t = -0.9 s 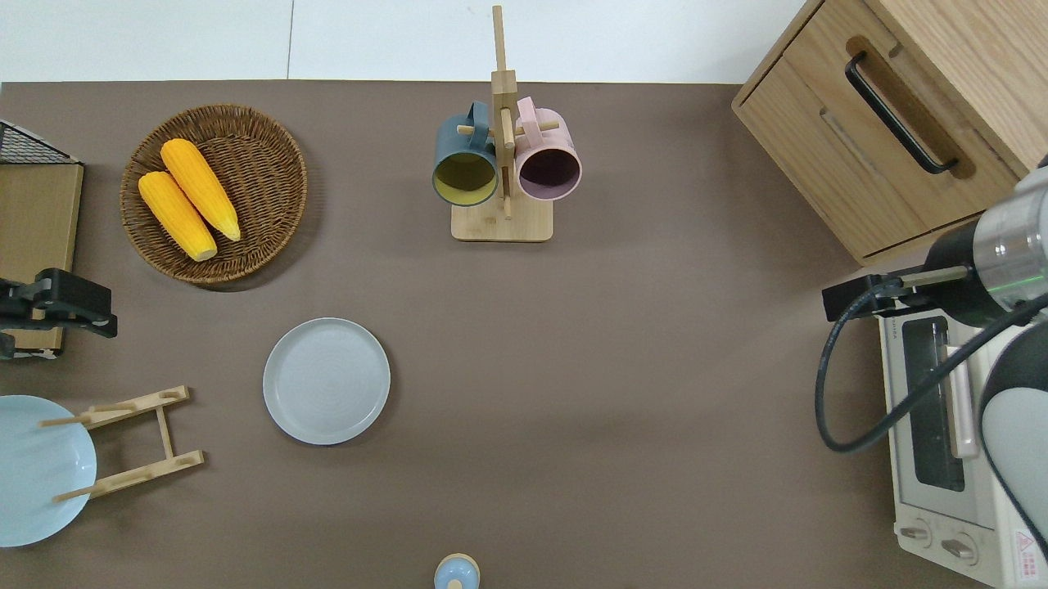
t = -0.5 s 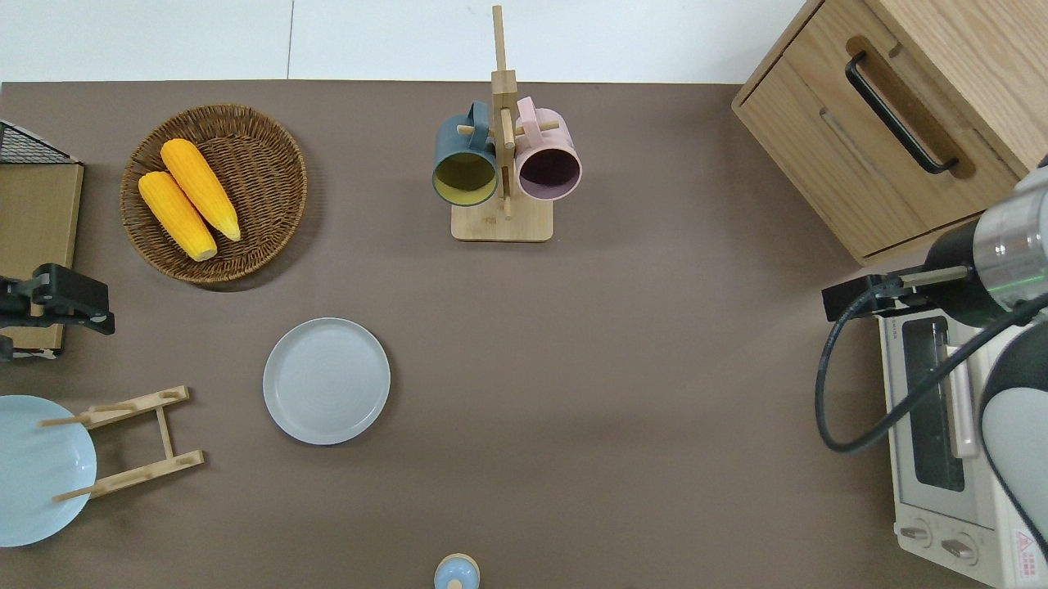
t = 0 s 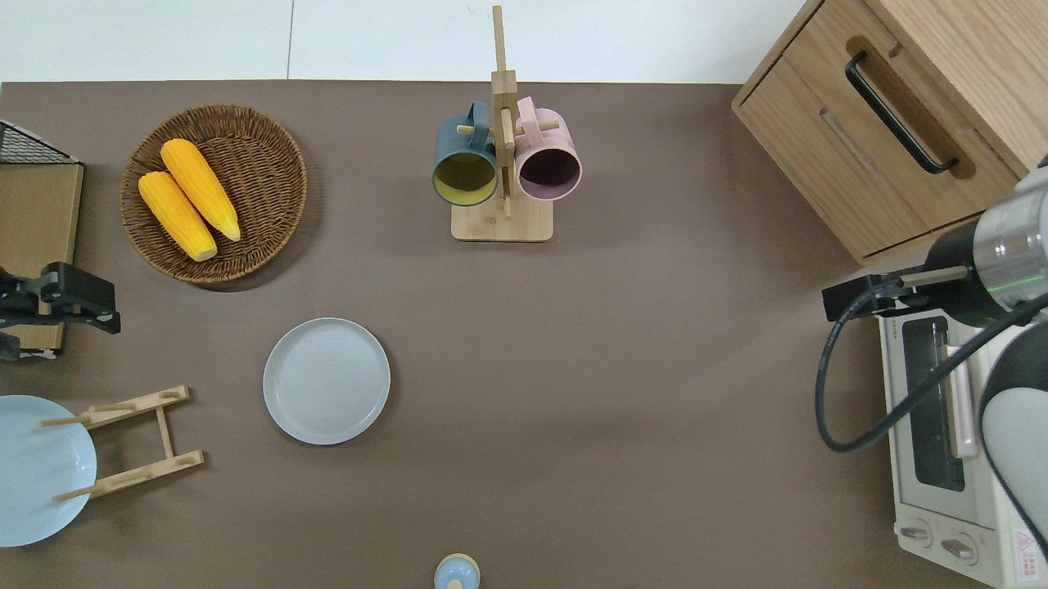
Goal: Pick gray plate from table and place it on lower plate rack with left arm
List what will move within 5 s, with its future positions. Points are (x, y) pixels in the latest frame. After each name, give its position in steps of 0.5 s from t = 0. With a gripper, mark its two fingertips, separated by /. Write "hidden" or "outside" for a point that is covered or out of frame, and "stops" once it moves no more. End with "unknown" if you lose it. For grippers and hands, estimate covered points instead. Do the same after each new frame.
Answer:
gray plate: (326, 381) (326, 381) (326, 381) (326, 381) (326, 381) (326, 381) (326, 381) (326, 381) (326, 381) (329, 378) (269, 384)
robot's left gripper: (120, 327)/(27, 352) (159, 330)/(74, 352) (222, 354)/(149, 372) (259, 382)/(195, 397) (291, 402)/(231, 419) (305, 401)/(249, 419) (296, 402)/(263, 413) (280, 407)/(276, 408) (278, 405)/(278, 405) (270, 402)/(270, 402) (205, 404)/(204, 404)

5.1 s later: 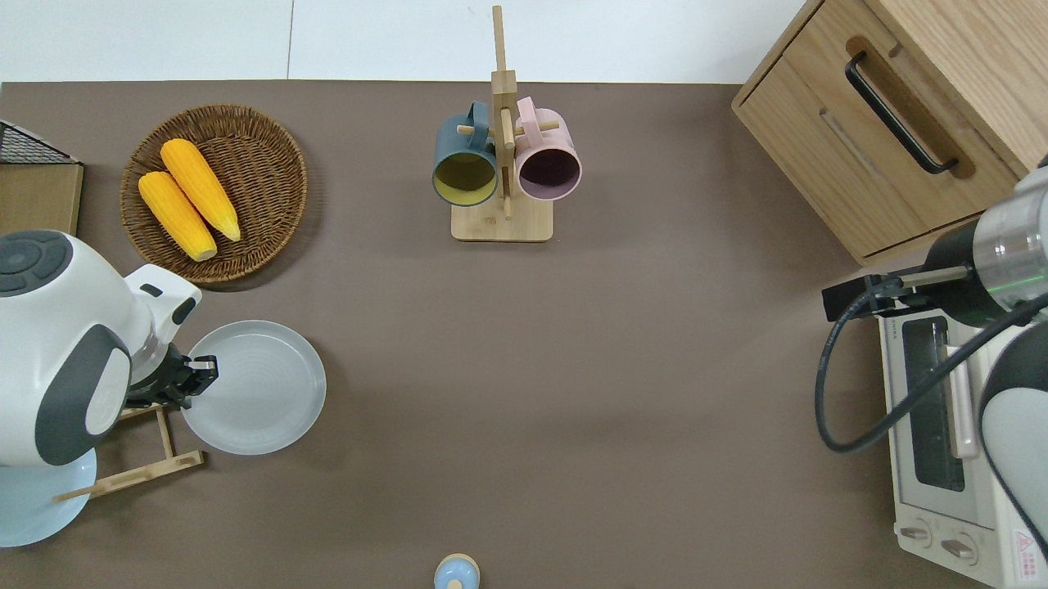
gray plate: (252, 386) (163, 402) (110, 417) (93, 435) (93, 448) (109, 451) (116, 440) stops
robot's left gripper: (183, 405)/(182, 405) (80, 419)/(79, 419) (24, 428)/(23, 429) outside (24, 454)/(23, 454) (41, 457)/(29, 458) (95, 441)/(24, 446) (175, 402)/(87, 421) (195, 346)/(114, 378) (116, 301)/(28, 336) (54, 336)/outside

